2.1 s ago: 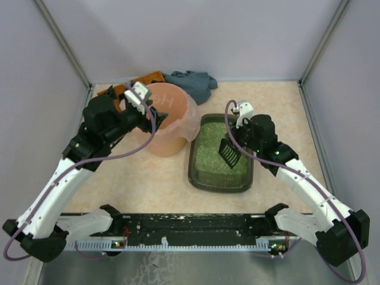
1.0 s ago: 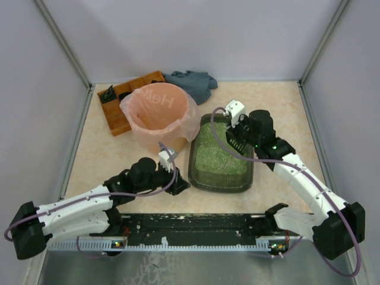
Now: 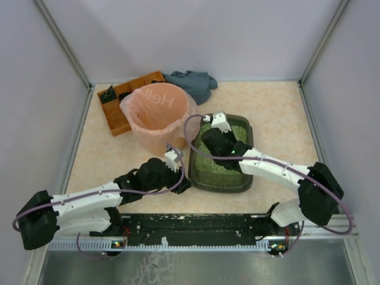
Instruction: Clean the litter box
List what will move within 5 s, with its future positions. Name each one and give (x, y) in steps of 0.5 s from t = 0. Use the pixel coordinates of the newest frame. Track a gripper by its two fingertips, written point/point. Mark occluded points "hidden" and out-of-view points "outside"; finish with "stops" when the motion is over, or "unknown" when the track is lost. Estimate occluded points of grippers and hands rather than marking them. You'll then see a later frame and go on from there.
black slotted litter scoop: hidden hidden hidden hidden (227, 146) (223, 150) (219, 153) (221, 158) (223, 157) (224, 152) (228, 144)
robot's right gripper: (232, 138)/(234, 137) (229, 141)/(231, 141) (220, 138)/(222, 138) (229, 125)/(231, 125) (225, 133)/(227, 132) (229, 135)/(231, 136) (222, 142)/(224, 143) (230, 147)/(231, 147) (236, 148)/(237, 149) (242, 144)/(243, 145) (240, 134)/(241, 135)

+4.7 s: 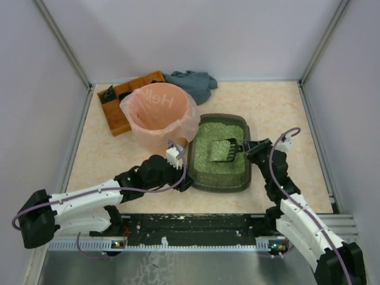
black slotted litter scoop: (226, 150) (230, 139) (232, 134) (225, 145) (221, 153) (221, 156) (224, 156) (229, 151) (230, 149) (228, 148) (226, 147)
round green litter clump: hidden hidden (221, 162) hidden hidden hidden hidden hidden hidden (224, 154) (223, 154)
robot's right gripper: (244, 140)/(245, 141) (236, 122)/(237, 123) (234, 120)/(236, 119) (234, 135)/(235, 135) (223, 142)/(224, 142) (235, 142)/(236, 143) (245, 140)/(246, 141) stops

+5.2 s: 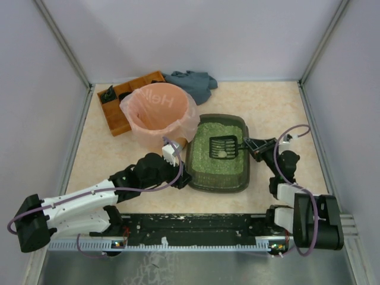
black slotted litter scoop: (226, 147) (228, 137) (218, 113) (192, 98) (166, 85) (174, 80) (215, 103) (229, 129) (233, 153) (228, 161) (221, 163)
round green litter clump: (222, 154) (224, 144) (214, 121) (189, 108) (166, 98) hidden hidden hidden hidden hidden hidden
robot's left gripper: (185, 171)/(194, 177) (183, 172)/(191, 178) (176, 175)/(185, 182) (169, 175)/(179, 182) (165, 175)/(175, 182) (168, 175)/(178, 181) (177, 175)/(186, 181) (181, 175)/(191, 181) (184, 177)/(193, 181) stops
robot's right gripper: (245, 138)/(245, 139) (248, 127)/(249, 128) (241, 103)/(241, 105) (200, 75)/(201, 76) (164, 70)/(166, 69) (171, 65)/(173, 64) (230, 91)/(231, 92) (239, 116)/(240, 117) (231, 139)/(232, 139) (224, 146)/(226, 146) (223, 155)/(224, 156)

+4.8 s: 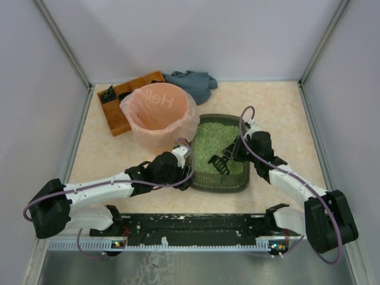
black slotted litter scoop: (221, 163) (221, 163) (215, 163) (216, 160) (217, 157) (223, 141) (231, 137) (232, 146) (229, 154) (220, 160) (215, 163)
robot's right gripper: (222, 152)/(223, 152) (225, 155)/(226, 156) (220, 153)/(221, 154) (221, 150)/(222, 151) (227, 140)/(228, 141) (234, 119)/(236, 119) (237, 117)/(239, 117) (229, 126)/(231, 126) (222, 137)/(224, 136) (219, 144)/(221, 144) (215, 150)/(216, 150)

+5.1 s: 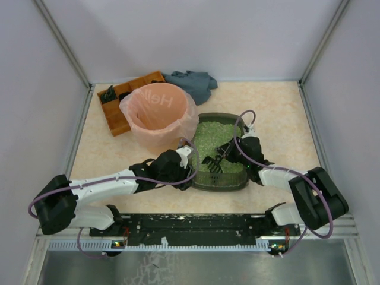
black slotted litter scoop: (214, 163) (214, 163) (216, 161) (216, 158) (220, 156) (220, 155) (223, 154) (225, 153) (225, 151) (228, 149) (226, 146)
robot's left gripper: (186, 180)/(193, 184) (186, 180)/(193, 184) (187, 180)/(193, 184) (187, 180)/(193, 184) (187, 180)/(193, 184) (187, 180)/(193, 184) (186, 180)/(192, 184) (187, 176)/(195, 181) (187, 173)/(195, 178) stops
robot's right gripper: (215, 150)/(217, 150) (217, 148)/(218, 149) (218, 142)/(220, 143) (219, 134)/(220, 134) (227, 132)/(228, 133) (233, 132)/(234, 133) (240, 134)/(241, 135) (244, 133)/(244, 134) (242, 131)/(242, 132) (244, 128)/(244, 129) (246, 123)/(246, 124)

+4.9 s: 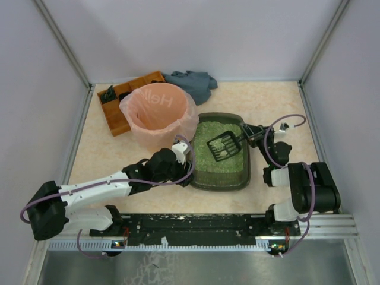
black slotted litter scoop: (226, 145) (224, 147) (220, 130) (216, 113) (197, 97) (171, 86) (166, 88) (169, 94) (193, 114) (216, 134) (228, 147)
round green litter clump: (223, 153) (221, 156) (217, 139) (212, 123) (194, 108) (170, 99) (166, 106) hidden hidden hidden hidden
small green litter clump: (217, 142) (215, 143) (210, 126) (205, 110) (187, 99) (164, 97) hidden hidden hidden hidden hidden
robot's left gripper: (186, 172)/(195, 177) (187, 171)/(196, 176) (185, 172)/(194, 177) (180, 174)/(189, 180) (181, 173)/(189, 179) (179, 174)/(187, 181) (178, 176)/(186, 182) (178, 175)/(186, 182) (179, 176)/(187, 182) (183, 177)/(191, 183) (185, 179)/(192, 185)
robot's right gripper: (242, 123)/(242, 124) (239, 125)/(240, 126) (238, 124)/(239, 125) (241, 100)/(241, 101) (212, 67)/(213, 68) (173, 56)/(174, 56) (153, 64)/(155, 63) (150, 66)/(152, 65) (211, 70)/(213, 69) (226, 112)/(228, 111) (219, 127)/(221, 126)

